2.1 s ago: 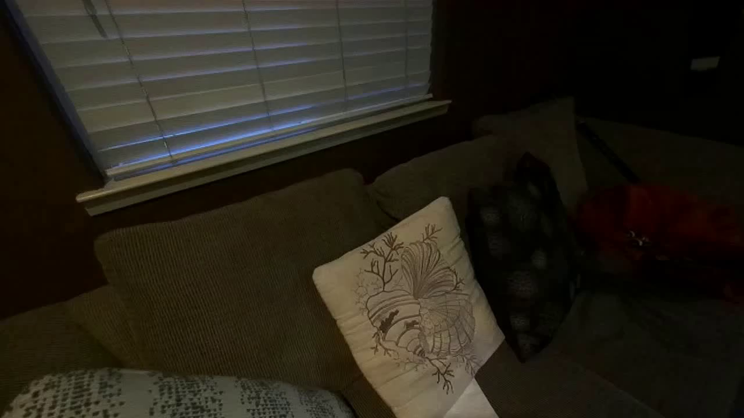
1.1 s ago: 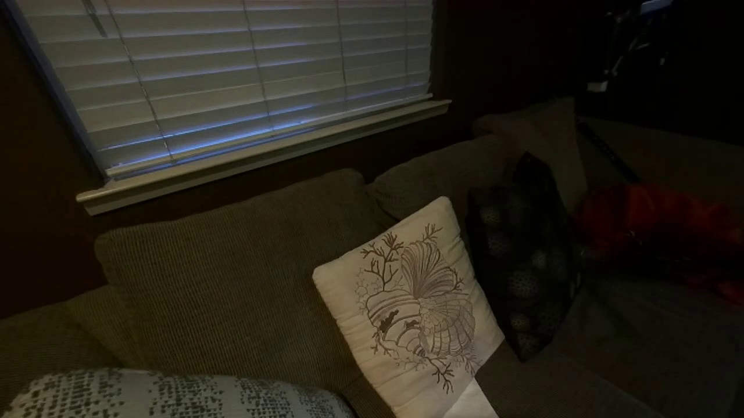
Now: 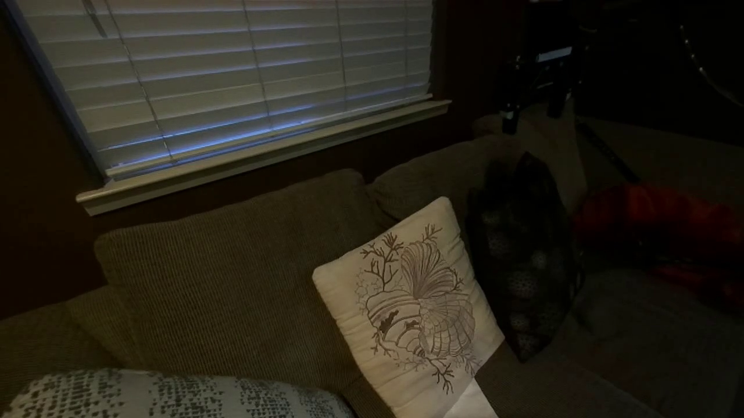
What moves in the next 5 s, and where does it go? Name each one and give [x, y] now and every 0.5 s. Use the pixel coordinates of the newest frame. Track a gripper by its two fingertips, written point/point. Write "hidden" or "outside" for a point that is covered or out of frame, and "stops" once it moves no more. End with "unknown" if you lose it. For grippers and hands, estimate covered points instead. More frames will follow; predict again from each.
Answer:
gripper: [552, 116]/[510, 131] [498, 146]/[463, 164] [462, 163]/[431, 178] [444, 186]/[411, 196] [449, 185]/[415, 194] [444, 200]/[409, 208] [433, 212]/[399, 218] [425, 222]/[392, 226] [416, 229]/[397, 232] [400, 229]/[398, 229] [383, 223]/[383, 223]

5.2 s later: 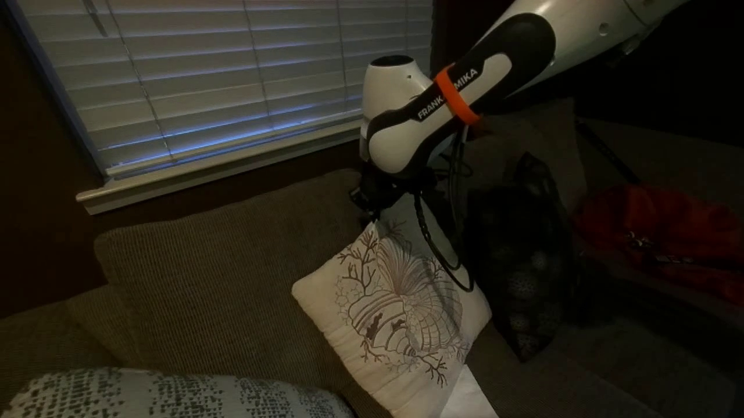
white pillow with seashell design: [398, 309] [394, 308] [390, 308] [388, 308] [393, 313] [409, 318] [433, 323] [449, 332] [473, 329] [507, 332] [539, 341]
gripper: [376, 219]/[375, 219] [366, 212]/[365, 212] [367, 221]/[366, 221] [392, 213]/[391, 213] [409, 214]/[408, 213] [430, 218]/[429, 218] [458, 225]/[457, 224] [480, 228]/[479, 228] [517, 225]/[516, 225] [543, 220]/[542, 220] [581, 232]/[580, 232]

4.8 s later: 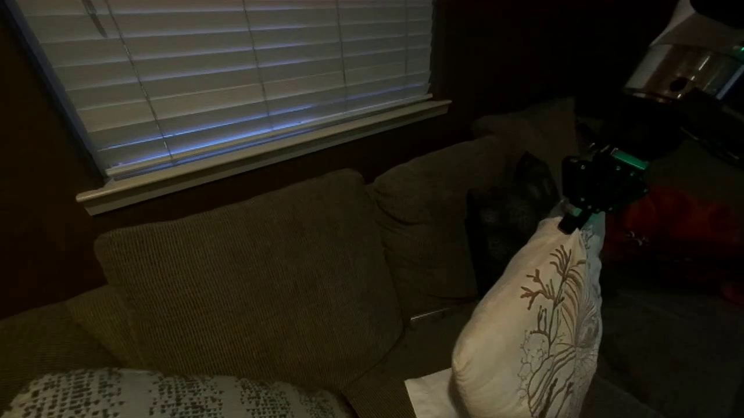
white pillow with seashell design: [535, 343] [546, 339] [556, 336] [573, 325] [612, 290] [645, 270] [656, 272] [665, 265] [661, 248] [624, 244] [615, 257]
gripper: [567, 230]/[566, 230] [583, 236]/[582, 235] [592, 245]/[591, 245] [622, 226]/[621, 226] [661, 188]/[660, 188] [700, 175]/[699, 176] [706, 174]/[705, 174] [722, 170]/[720, 170] [703, 148]/[702, 148] [653, 162]/[652, 162] [650, 169]/[649, 169]

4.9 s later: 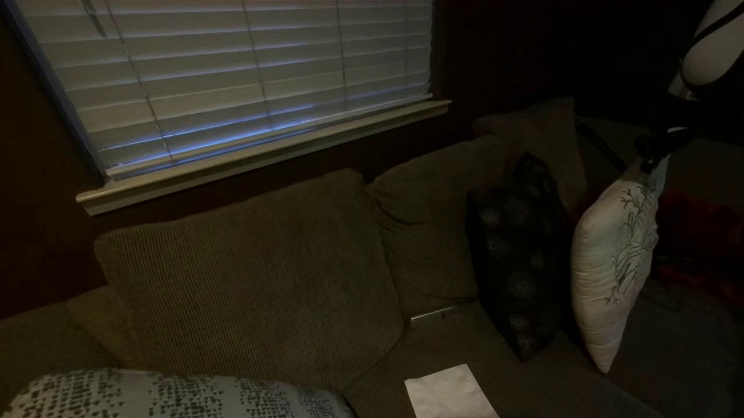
white pillow with seashell design: [616, 257] [610, 257] [595, 267] stops
gripper: [648, 169]/[647, 169] [641, 172]/[637, 173] [629, 159]/[607, 165] [614, 151]/[579, 156] [617, 152]/[581, 157] [592, 149]/[558, 153] [563, 163]/[532, 166] [543, 175]/[513, 178] [528, 190]/[507, 192] [506, 185]/[501, 185] [488, 174]/[487, 174]

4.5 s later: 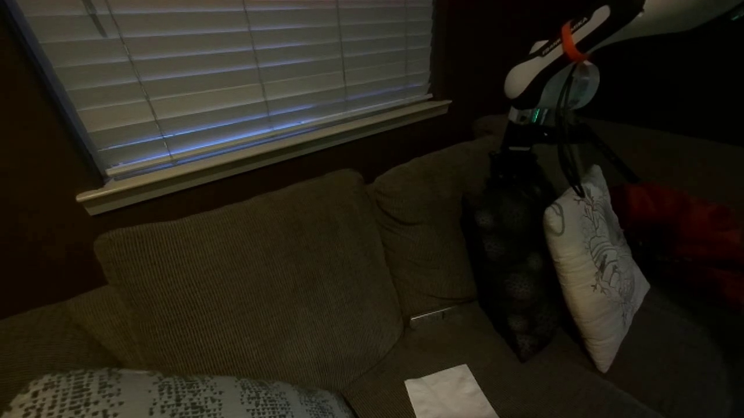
gripper: [508, 185]/[502, 186] [487, 174]/[487, 174] [517, 163]/[502, 164] [528, 176]/[499, 181] [529, 193]/[501, 198] [520, 195]/[505, 197] [516, 195]/[514, 195] [519, 189]/[517, 189] [510, 187]/[508, 187] [504, 184]/[502, 184] [503, 184]/[501, 185]

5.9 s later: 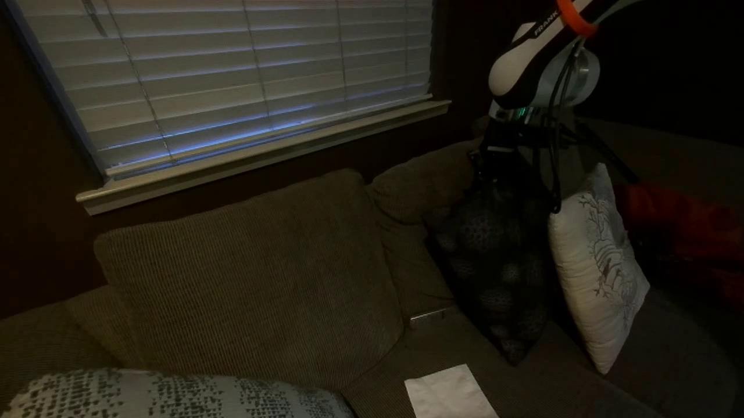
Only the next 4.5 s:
white pillow with seashell design: [598, 267] [597, 267] [594, 268] [592, 270] [591, 272] [571, 278] [565, 280] stops
black floral pillow: [496, 259] [485, 259] [470, 261] [462, 265] [458, 273] [423, 279] [409, 282] [412, 289] stops
gripper: [486, 189]/[484, 189] [468, 186]/[465, 185] [454, 180]/[452, 179] [448, 183]/[445, 182] [440, 192]/[438, 191] [416, 192]/[414, 190] [411, 196]/[409, 194] [418, 206]/[416, 205] [415, 200]/[413, 199] [414, 199]/[411, 198]

